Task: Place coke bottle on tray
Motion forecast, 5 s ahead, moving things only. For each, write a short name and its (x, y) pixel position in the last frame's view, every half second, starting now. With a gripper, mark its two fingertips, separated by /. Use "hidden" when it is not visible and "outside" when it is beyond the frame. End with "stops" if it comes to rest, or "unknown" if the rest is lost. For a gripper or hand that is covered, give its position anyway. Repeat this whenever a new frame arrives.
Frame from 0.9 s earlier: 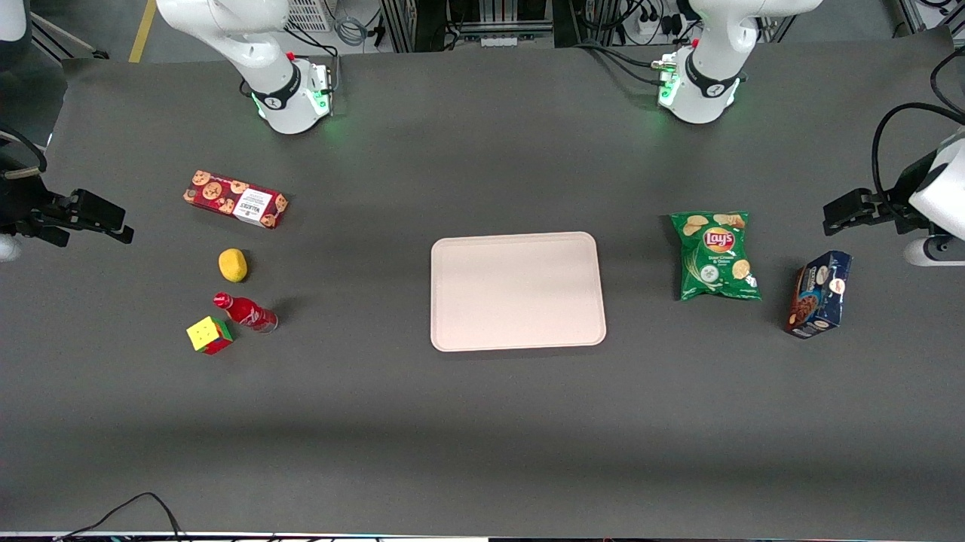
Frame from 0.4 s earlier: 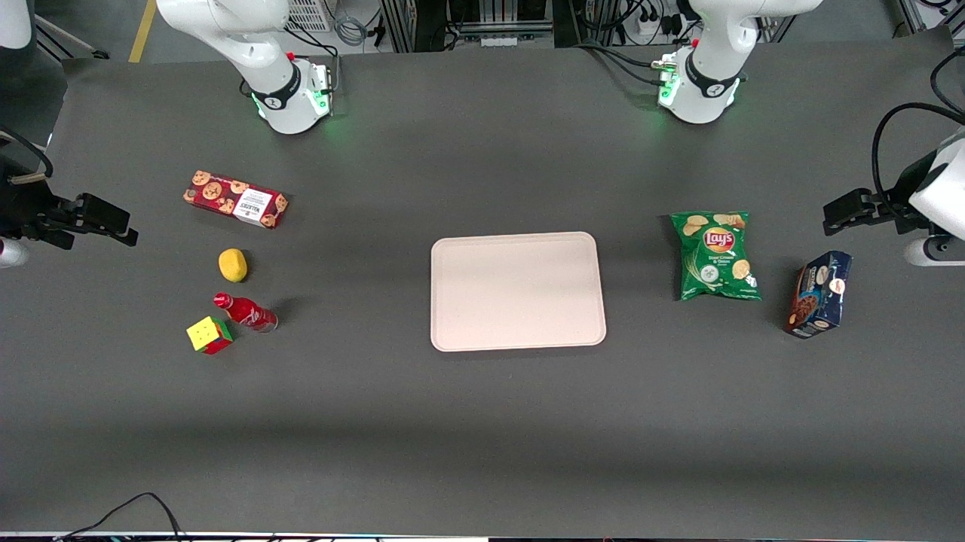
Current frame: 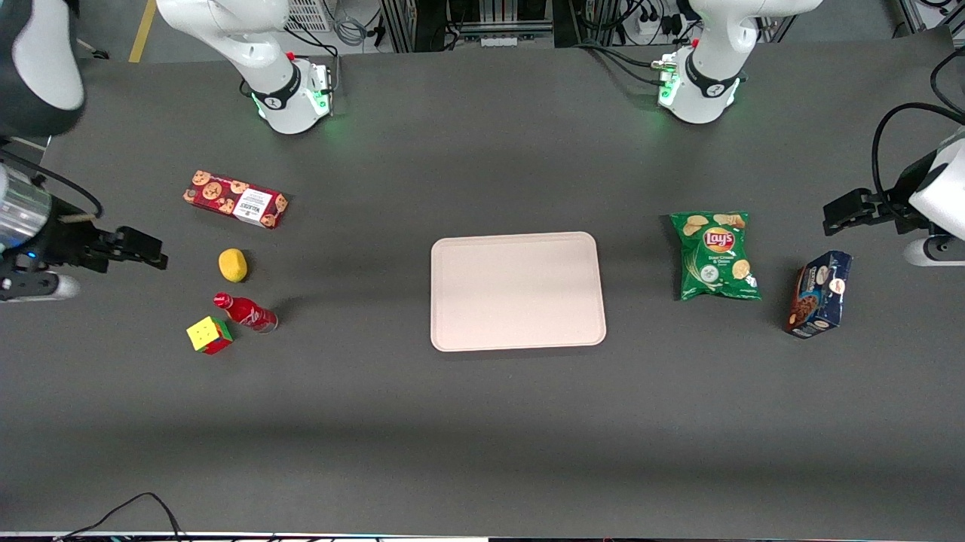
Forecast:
red coke bottle: (247, 313) (247, 313) (247, 313) (247, 313) (247, 313) (245, 312) (230, 297) (250, 255) (358, 229) (447, 244) (452, 268)
gripper: (108, 267)/(162, 263) (170, 297)/(218, 291) (196, 303)/(240, 294) (204, 306)/(245, 298) (218, 306)/(238, 302) (219, 304)/(233, 301) (198, 286)/(213, 282) (203, 235)/(222, 231) (330, 206)/(349, 203) (438, 228)/(455, 227) (444, 262)/(460, 262)

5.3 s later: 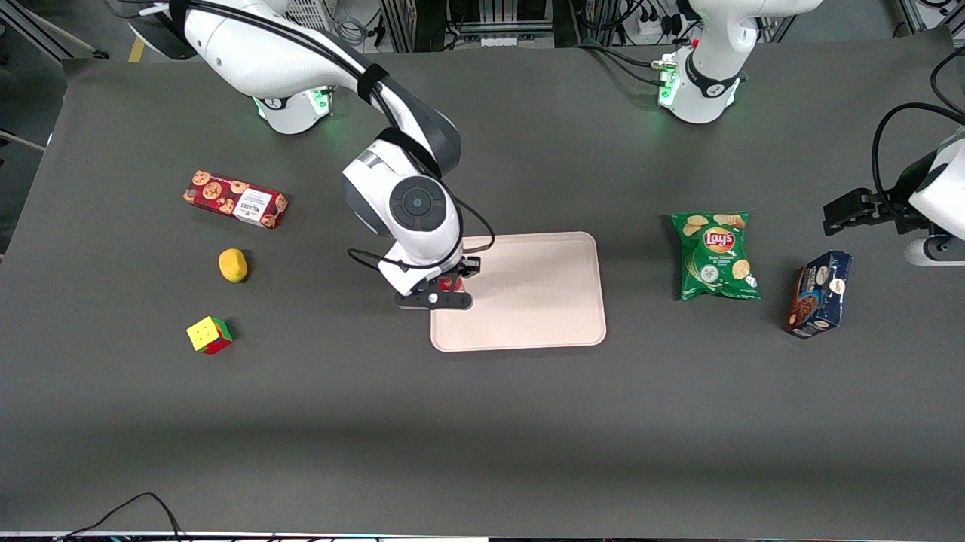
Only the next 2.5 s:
gripper: (440, 275)/(455, 276) (440, 280)/(455, 281) (429, 279)/(468, 283) (376, 288)/(426, 296) (228, 269)/(283, 272) (112, 245)/(168, 246)

